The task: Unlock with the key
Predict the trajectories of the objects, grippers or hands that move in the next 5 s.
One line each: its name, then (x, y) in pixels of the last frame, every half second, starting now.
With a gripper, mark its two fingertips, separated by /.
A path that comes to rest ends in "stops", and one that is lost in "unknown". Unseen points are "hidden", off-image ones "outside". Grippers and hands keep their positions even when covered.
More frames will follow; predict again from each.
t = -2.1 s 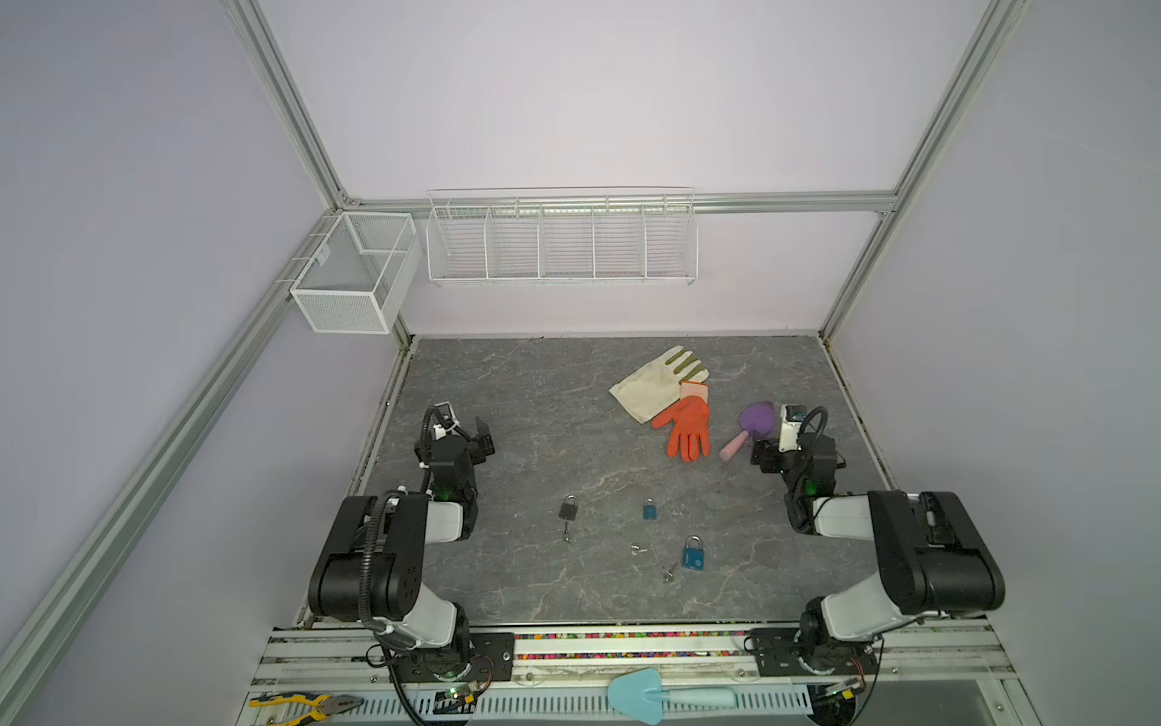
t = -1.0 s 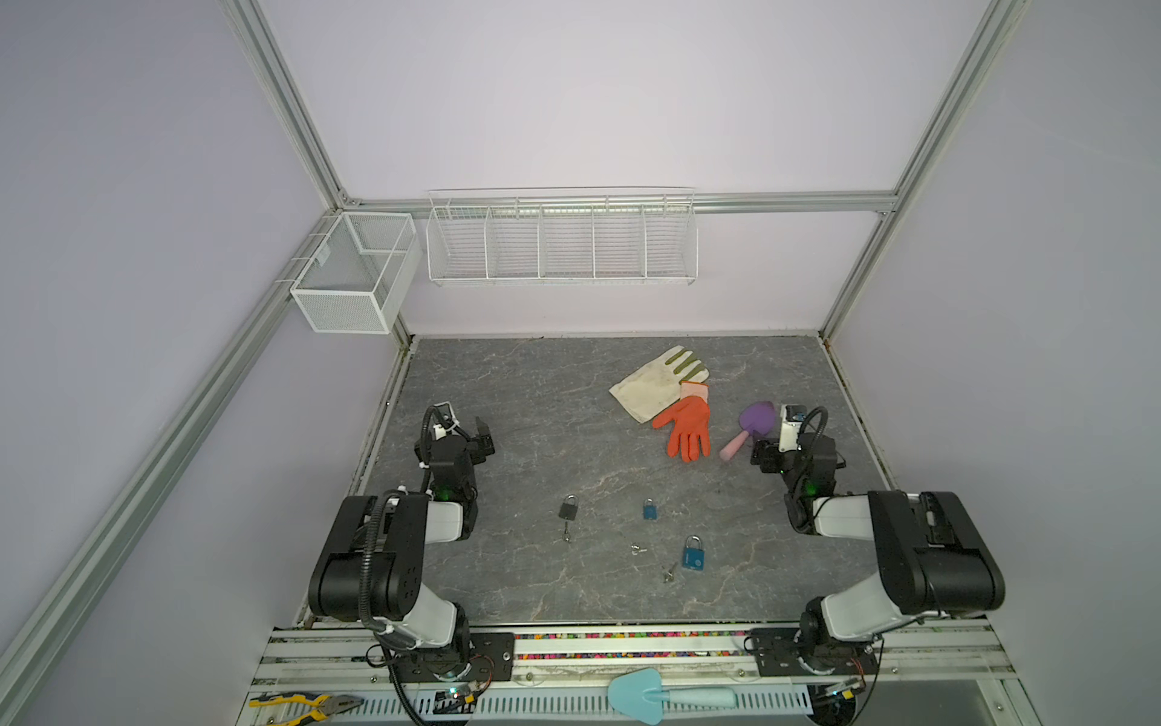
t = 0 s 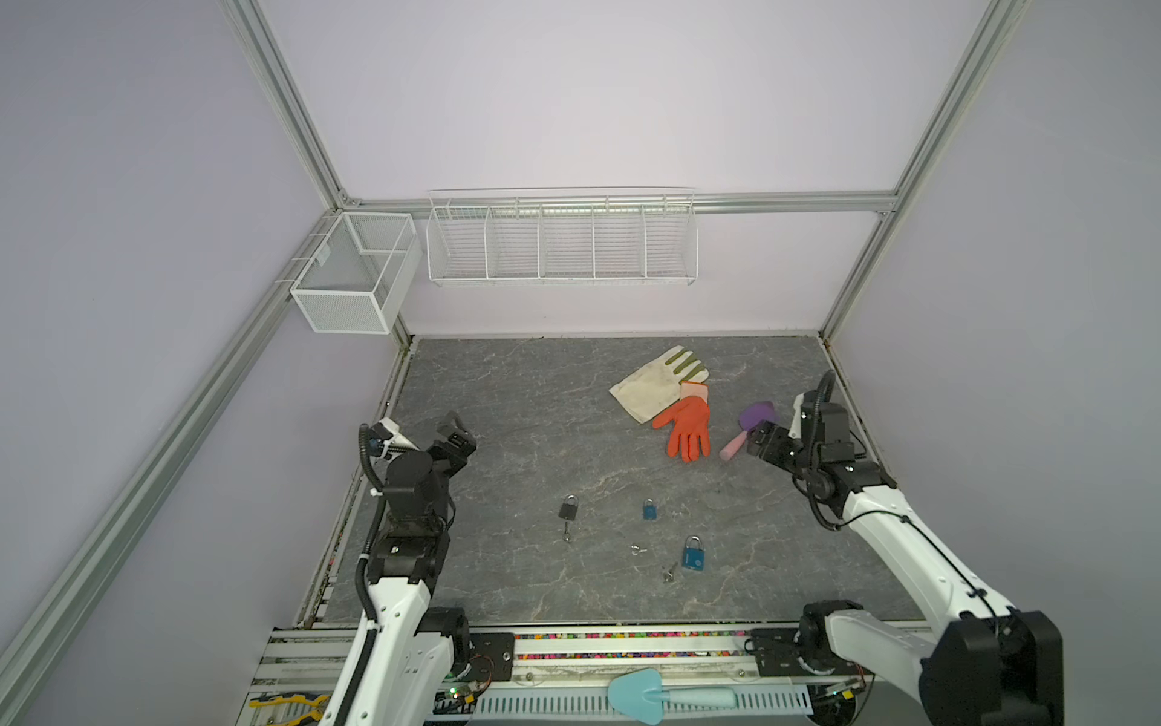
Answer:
robot's left gripper: (416, 447)/(453, 415) (453, 488)/(489, 458) (475, 510)/(510, 481) (470, 521)/(506, 491) (469, 520)/(505, 489) (469, 520)/(505, 489) (470, 519)/(505, 488) (480, 516)/(513, 485) (515, 482)/(539, 462) (581, 468)/(598, 463) (595, 463)/(603, 461)
robot's right gripper: (749, 432)/(785, 448) (655, 474)/(694, 470) (578, 535)/(613, 511) (560, 544)/(580, 525) (560, 543)/(571, 532) (564, 542)/(570, 535) (565, 541)/(566, 539) (576, 530)/(577, 529) (589, 506)/(590, 504) (602, 498)/(602, 495) (604, 496)/(605, 494)

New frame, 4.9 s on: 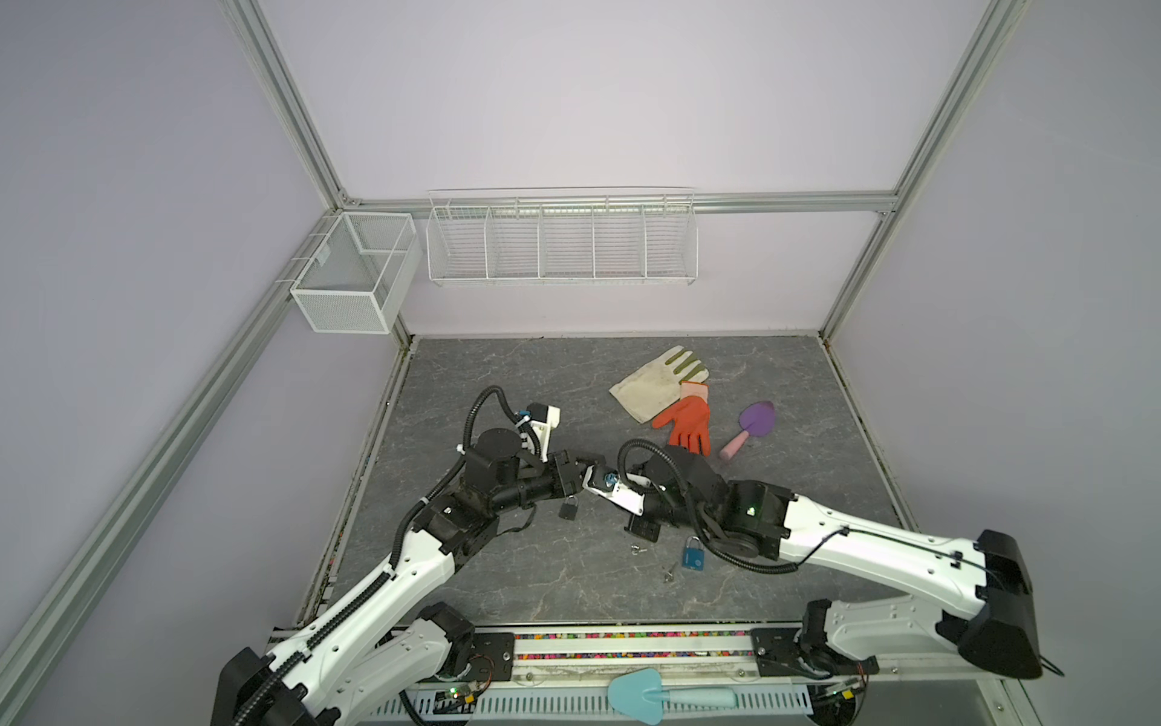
robot's left gripper: (594, 462)/(604, 460) (599, 468)/(605, 466) (601, 474)/(604, 474) (598, 463)/(599, 463) (596, 419)/(598, 419) (613, 408)/(615, 408) stops
robot's right gripper: (604, 496)/(605, 494) (606, 496)/(607, 494) (605, 494)/(605, 492) (601, 499)/(609, 475) (615, 464)/(630, 446) (612, 450)/(615, 445) (609, 433)/(610, 431) stops

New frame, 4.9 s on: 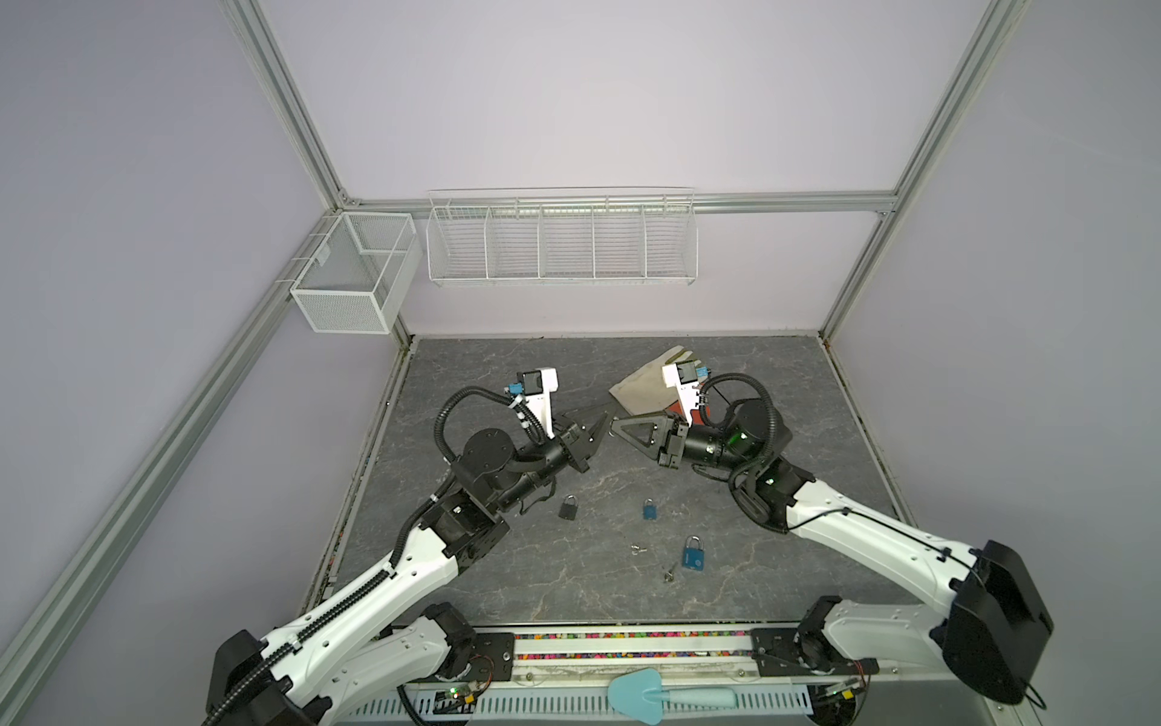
small silver key: (611, 423) (613, 423) (626, 434) (629, 460) (632, 476) (632, 477) (633, 477) (635, 477) (642, 483) (635, 490) (626, 476)
black padlock: (568, 508) (568, 508) (568, 508) (568, 508) (568, 508) hidden hidden hidden hidden hidden (600, 461)
robot's left gripper: (612, 405)/(614, 406) (607, 406)/(617, 409) (560, 423)/(587, 421) (548, 478)/(583, 476) (555, 500)/(588, 503) (559, 512)/(586, 514) (562, 510)/(585, 511) (567, 507)/(582, 508) (569, 503)/(583, 500) (594, 463)/(605, 455) (594, 464)/(602, 453)
robot's right gripper: (612, 425)/(612, 424) (612, 426)/(613, 426) (628, 442)/(629, 442) (635, 474)/(636, 474) (635, 482)/(635, 482) (636, 482)/(637, 482) (637, 482)/(638, 482) (640, 483)/(641, 483) (647, 489)/(648, 489) (638, 497)/(639, 497) (631, 483)/(633, 483)

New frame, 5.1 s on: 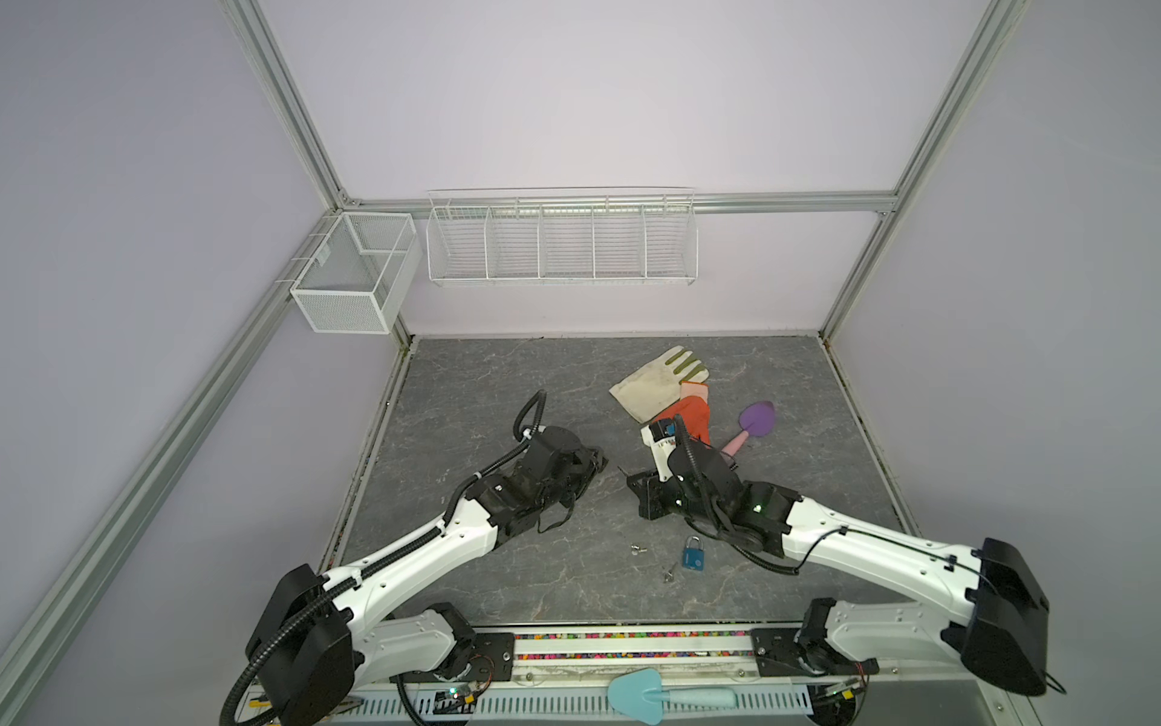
small silver key: (624, 474) (610, 472) (609, 472) (608, 472) (604, 472) (601, 472) (598, 472) (594, 472) (586, 472) stops
black padlock: (600, 461) (597, 461) (597, 461) (596, 461) (594, 462) (592, 463) (590, 463) (586, 464) (579, 466) stops
robot's left gripper: (592, 464)/(600, 452) (591, 464)/(597, 452) (590, 463)/(595, 451) (589, 464)/(595, 451) (586, 465)/(591, 452) (584, 467)/(589, 454) (583, 467)/(589, 454) (582, 469)/(586, 456) (571, 470)/(576, 456) stops
robot's right gripper: (628, 481)/(629, 481) (611, 476)/(612, 475) (613, 479)/(615, 479) (610, 476)/(612, 476) (605, 476)/(606, 475) (602, 477)/(603, 476) (602, 476)/(603, 475) (601, 478)/(603, 477) (591, 479)/(592, 478) stops

